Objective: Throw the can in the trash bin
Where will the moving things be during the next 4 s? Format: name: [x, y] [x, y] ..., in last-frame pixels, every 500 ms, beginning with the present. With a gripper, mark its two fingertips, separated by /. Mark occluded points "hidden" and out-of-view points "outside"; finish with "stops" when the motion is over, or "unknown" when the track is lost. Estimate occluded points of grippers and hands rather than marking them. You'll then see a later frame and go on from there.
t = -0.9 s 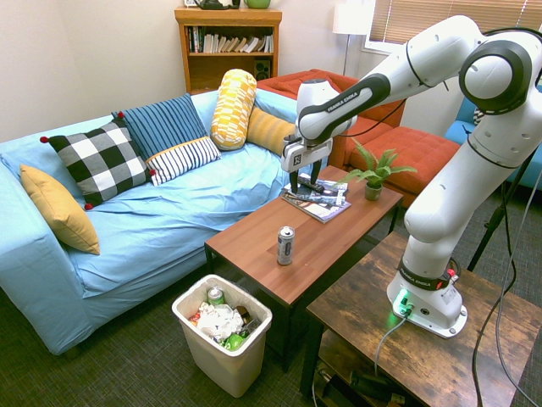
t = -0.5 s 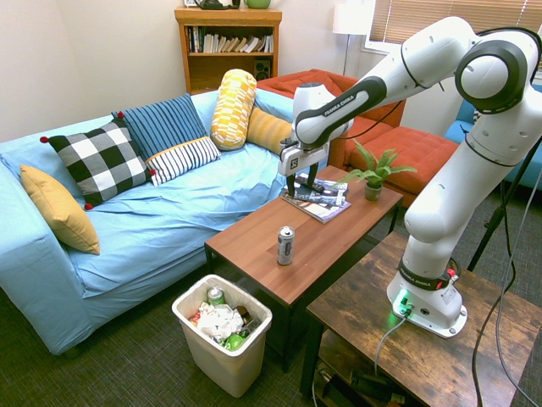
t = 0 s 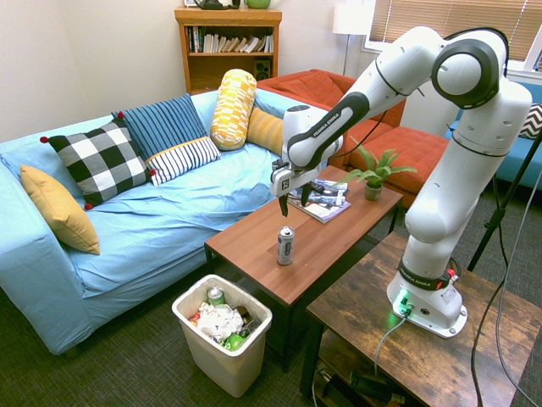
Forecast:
silver drink can: [285, 246] [285, 246] [285, 246] [285, 246] [285, 246] [285, 243] [268, 236] [236, 249] [215, 271]
robot gripper: [285, 216]/[303, 206] [284, 234]/[302, 223] [281, 242]/[298, 230] [279, 247]/[296, 236] [280, 248]/[296, 238] [281, 246]/[294, 237] [266, 240]/[277, 232] [234, 256]/[244, 247] [213, 281]/[224, 271]

